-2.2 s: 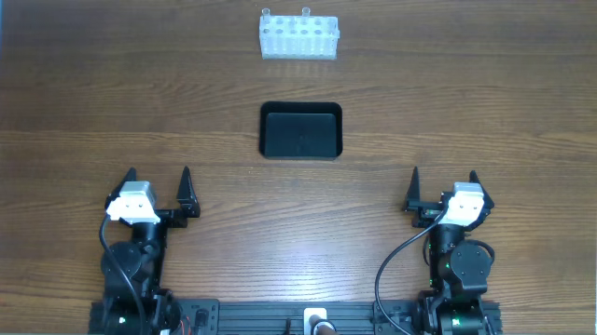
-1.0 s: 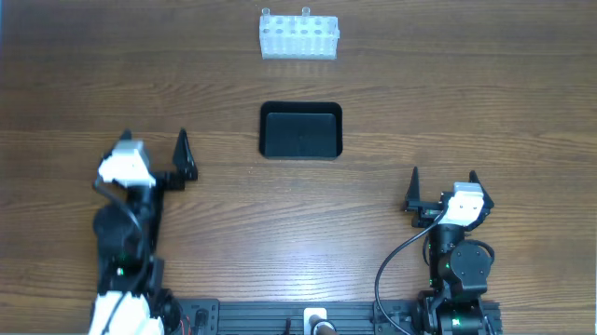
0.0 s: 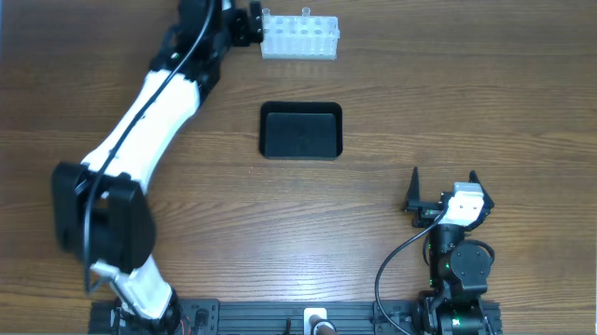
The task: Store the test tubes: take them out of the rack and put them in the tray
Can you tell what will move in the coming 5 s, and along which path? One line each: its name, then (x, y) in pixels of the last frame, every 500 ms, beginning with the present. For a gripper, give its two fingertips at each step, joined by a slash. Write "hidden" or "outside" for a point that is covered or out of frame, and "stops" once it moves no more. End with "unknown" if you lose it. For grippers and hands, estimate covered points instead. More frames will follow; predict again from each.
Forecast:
robot's left gripper: (209, 5)/(256, 6) (236, 4)/(279, 4) (239, 10)/(278, 9) (244, 11)/(273, 10) (251, 12)/(275, 12) (258, 12)/(271, 12) (261, 12)/(269, 12) (264, 12)/(269, 12) (264, 11)/(268, 11) outside (283, 74)/(288, 74)

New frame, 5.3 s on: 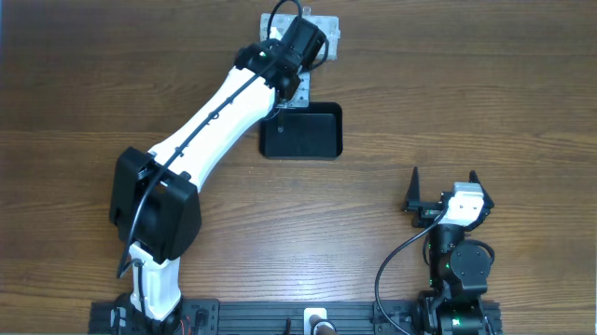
clear test tube: (280, 114) (271, 118) (271, 123) (271, 128) (271, 131) stops
robot's left gripper: (279, 93)/(284, 93) (269, 99)/(274, 99) (270, 103)/(274, 104) (269, 108)/(274, 108) (269, 110)/(274, 110) (263, 95)/(282, 94) (254, 14)/(296, 7) (270, 13)/(308, 13) (272, 16)/(303, 17) (282, 20)/(301, 20) (291, 21)/(296, 21)

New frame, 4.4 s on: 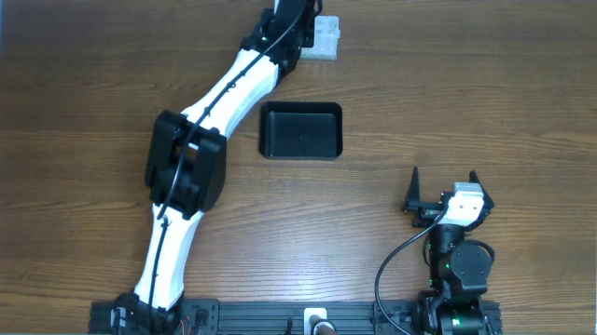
clear test tube: hidden hidden hidden hidden hidden (292, 113) (290, 121) (285, 130) (284, 133) (279, 133) (277, 133)
robot's left gripper: (280, 17)/(302, 17) (289, 21)/(297, 21) (292, 21)/(296, 21) outside (283, 23)/(289, 23) (289, 95)/(293, 94) (288, 104)/(293, 104) (283, 113)/(288, 113) (282, 117)/(288, 117) (276, 102)/(300, 100) (202, 28)/(259, 20)

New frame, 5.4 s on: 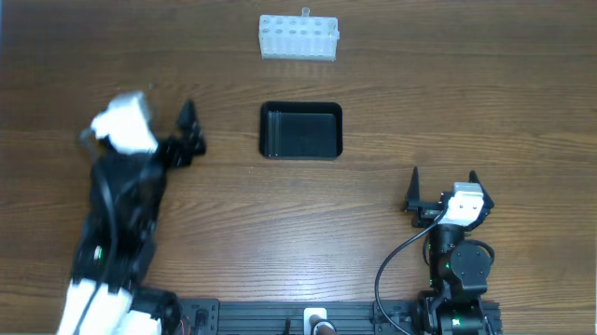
robot's left gripper: (134, 115)/(186, 107) (126, 157)/(177, 156) (151, 168)/(198, 172) stops
robot's right gripper: (417, 169)/(469, 172) (417, 169)/(470, 172) (417, 169)/(470, 172) (417, 169)/(470, 172) (417, 169)/(470, 172) (417, 169)/(470, 172) (421, 164)/(473, 168) (380, 104)/(430, 100) (290, 57)/(336, 53) (271, 18)/(315, 22) (273, 17)/(315, 18)

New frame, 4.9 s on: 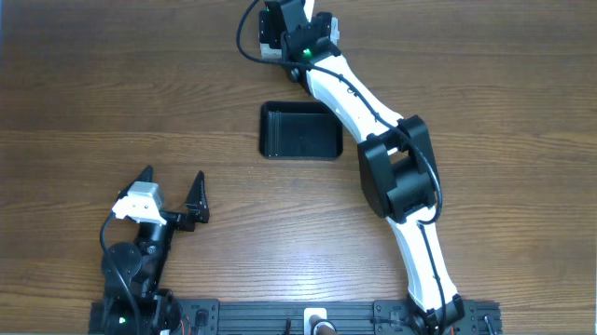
robot's right gripper: (272, 15)/(314, 17) (278, 13)/(313, 13) (288, 15)/(313, 15) (299, 14)/(313, 14) (303, 14)/(310, 14) (305, 12)/(310, 12) outside (303, 68)/(306, 68) (295, 105)/(297, 106) (294, 116)/(302, 116) (283, 96)/(321, 96)

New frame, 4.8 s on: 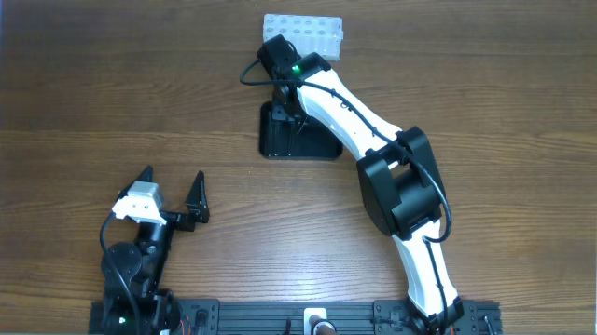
clear test tube: (338, 45) hidden hidden hidden hidden hidden hidden hidden (321, 132) (321, 135) (327, 135)
robot's right gripper: (285, 115)/(312, 117) (300, 15)/(350, 17) (314, 19)/(357, 19) (325, 22)/(351, 21) (333, 22)/(342, 22) (335, 22)/(340, 22) outside (332, 53)/(335, 53) (321, 108)/(324, 108) (316, 114)/(327, 115) (310, 76)/(353, 77)

